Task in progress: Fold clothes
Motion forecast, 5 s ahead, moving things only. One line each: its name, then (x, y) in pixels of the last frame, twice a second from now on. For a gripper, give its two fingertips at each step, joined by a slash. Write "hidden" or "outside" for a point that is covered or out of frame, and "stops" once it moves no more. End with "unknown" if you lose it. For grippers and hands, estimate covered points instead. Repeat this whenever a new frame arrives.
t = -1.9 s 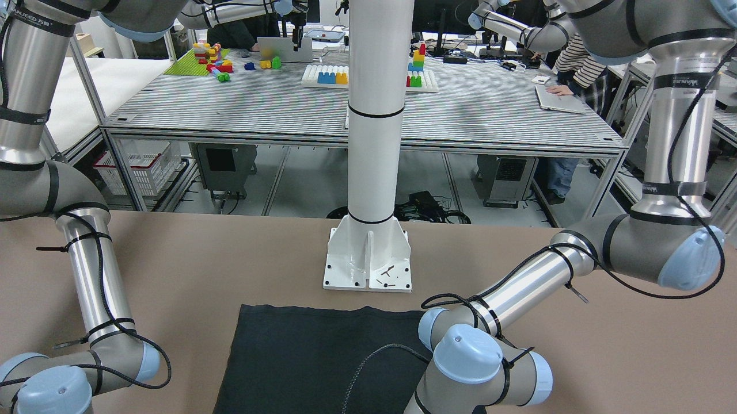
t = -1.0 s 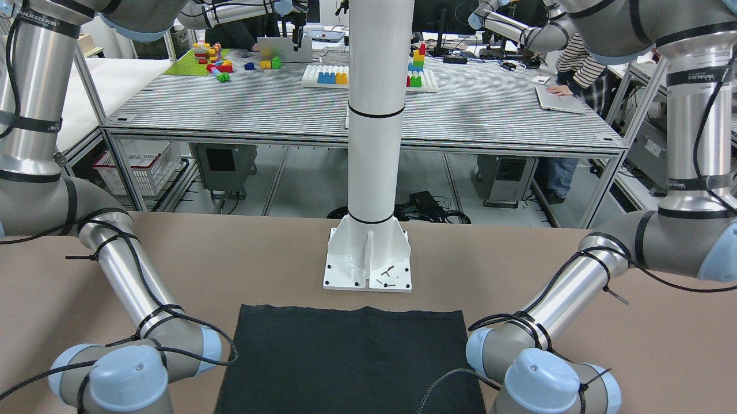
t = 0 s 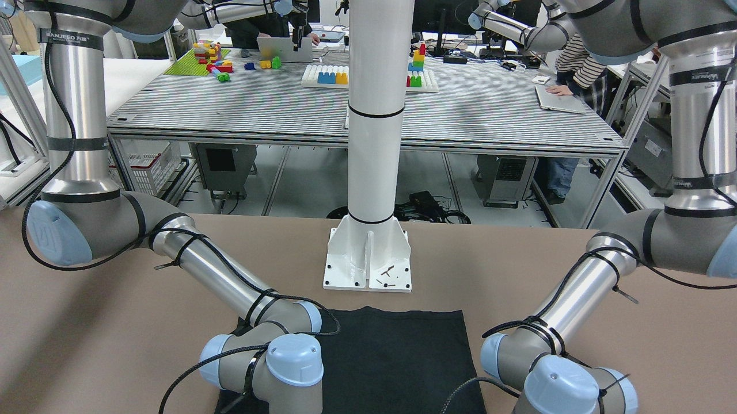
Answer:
left gripper: outside outside outside outside outside (264, 300)/(292, 301) (262, 299)/(290, 300) (260, 298)/(288, 300) (258, 298)/(285, 299) (257, 298)/(284, 299) (248, 302)/(275, 304)
right gripper: outside outside outside outside outside (440, 311)/(465, 314) (443, 311)/(465, 315) (447, 312)/(464, 316) (451, 313)/(464, 317) (456, 312)/(463, 314) (458, 311)/(462, 312)

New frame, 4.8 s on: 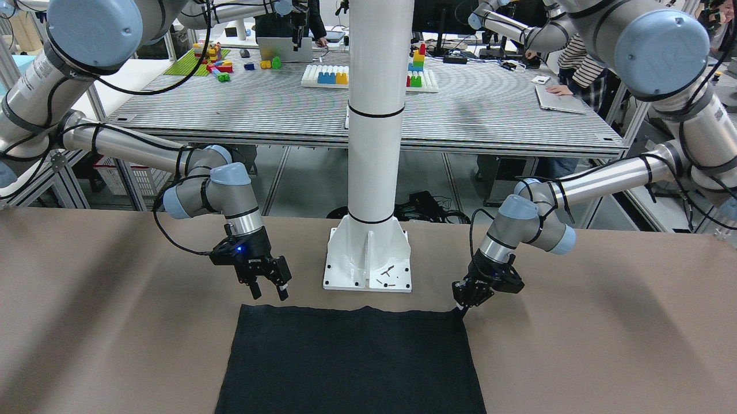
black T-shirt: (351, 363) (351, 363) (351, 363) (351, 363) (352, 361) (353, 357) (354, 346) (354, 333) (354, 319) (355, 345) (356, 370)
left gripper: (257, 298)/(283, 299) (238, 307)/(265, 311) (239, 312)/(257, 314) (244, 315)/(252, 316) (247, 310)/(251, 310) (250, 300)/(254, 299) (248, 283)/(252, 282) (245, 263)/(248, 262) (241, 244)/(245, 241) (225, 298)/(229, 295) (210, 354)/(215, 352)
right gripper: (459, 312)/(463, 313) (457, 310)/(460, 311) (456, 309)/(459, 310) (456, 309)/(459, 310) (458, 303)/(462, 305) (462, 294)/(465, 295) (465, 280)/(468, 282) (468, 265)/(471, 267) (471, 249)/(474, 251) (486, 307)/(490, 309) (501, 370)/(506, 370)

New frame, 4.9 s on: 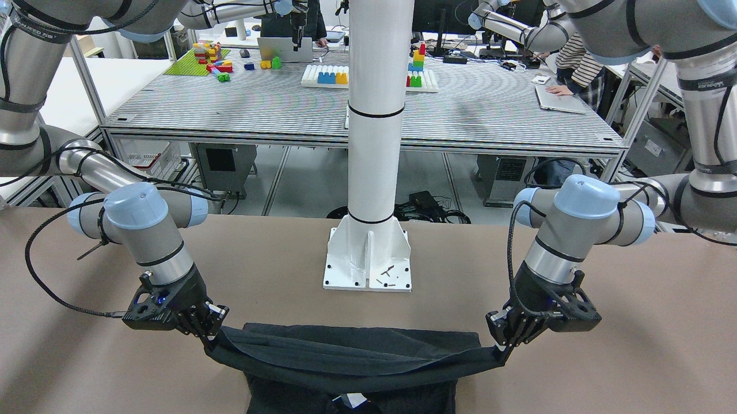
left gripper: (211, 347)/(215, 345) (207, 378)/(212, 376) (202, 392)/(213, 390) (197, 401)/(214, 400) (193, 410)/(215, 410) (194, 413)/(218, 412) (198, 413)/(221, 411) stops
right gripper: (500, 360)/(504, 361) (506, 404)/(510, 405) outside outside outside outside outside (474, 376)/(511, 384) (465, 364)/(496, 371) (469, 364)/(488, 369) (490, 387)/(501, 391)

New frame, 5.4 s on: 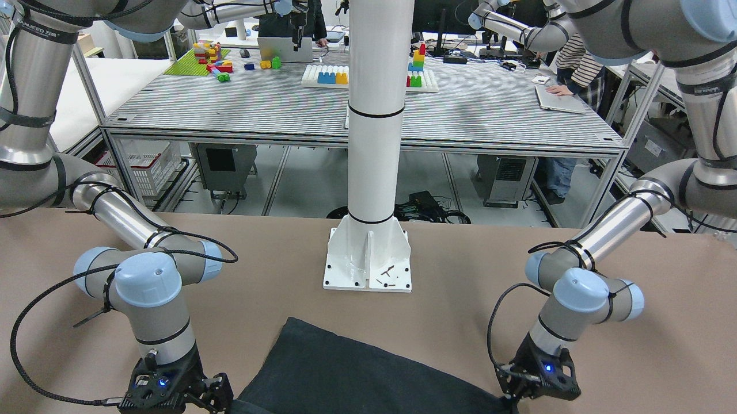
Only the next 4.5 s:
left gripper: (203, 413)/(227, 411) (203, 413)/(227, 411) (203, 413)/(226, 411) (222, 411)/(248, 409) (254, 409)/(285, 408) (286, 407)/(322, 406) (303, 397)/(350, 392) (306, 396)/(343, 386) (307, 391)/(332, 383) (309, 386)/(322, 381)

